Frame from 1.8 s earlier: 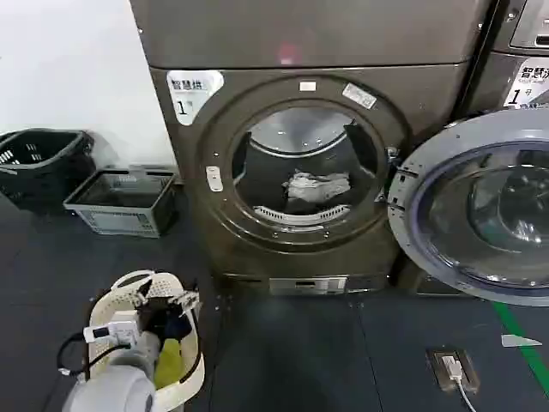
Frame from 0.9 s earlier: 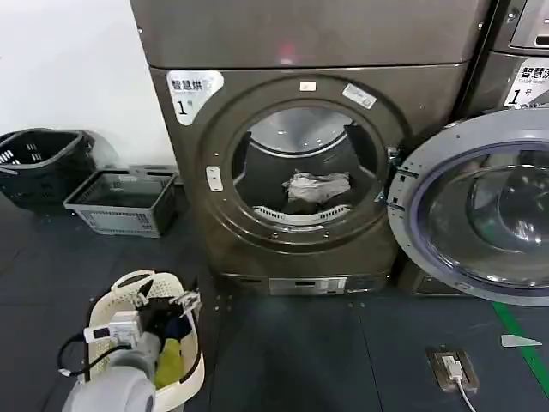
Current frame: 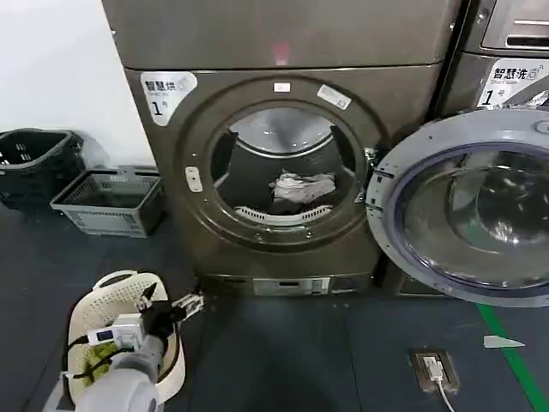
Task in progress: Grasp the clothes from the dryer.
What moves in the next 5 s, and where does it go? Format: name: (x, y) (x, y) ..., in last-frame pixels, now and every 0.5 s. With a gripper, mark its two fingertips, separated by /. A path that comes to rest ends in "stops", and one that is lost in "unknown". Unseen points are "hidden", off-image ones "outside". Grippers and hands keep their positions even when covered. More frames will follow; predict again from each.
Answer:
gray garment: (303, 188) (292, 188) (284, 188) (275, 188) (262, 189) (256, 189) (255, 191) (254, 196) (253, 204) (252, 212) (249, 221)

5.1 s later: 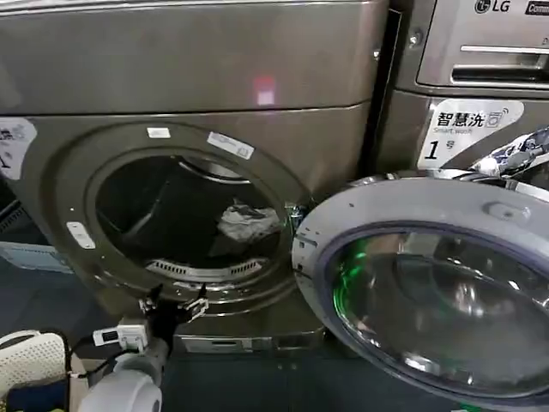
gray garment: (249, 223) (245, 234) (242, 246) (240, 253) stops
robot gripper: (162, 284)/(205, 282) (163, 285)/(206, 283) (163, 285)/(206, 284) (168, 281)/(209, 280) (178, 268)/(214, 268) (188, 250)/(220, 252) (198, 229)/(227, 233) (208, 215)/(232, 221) (207, 213)/(232, 222) (214, 221)/(234, 234) (218, 230)/(234, 245)

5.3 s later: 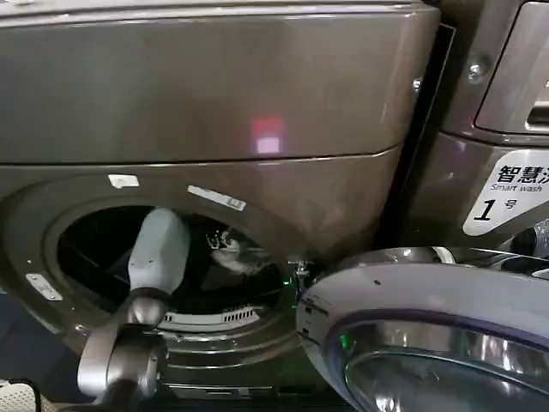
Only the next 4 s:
robot gripper: (220, 235)/(233, 251) (226, 247)/(239, 262) (233, 256)/(242, 267) (235, 257)/(241, 264) (234, 254)/(239, 258) (229, 243)/(234, 247) (220, 211)/(226, 214) (215, 191)/(220, 194) (208, 186)/(213, 190)

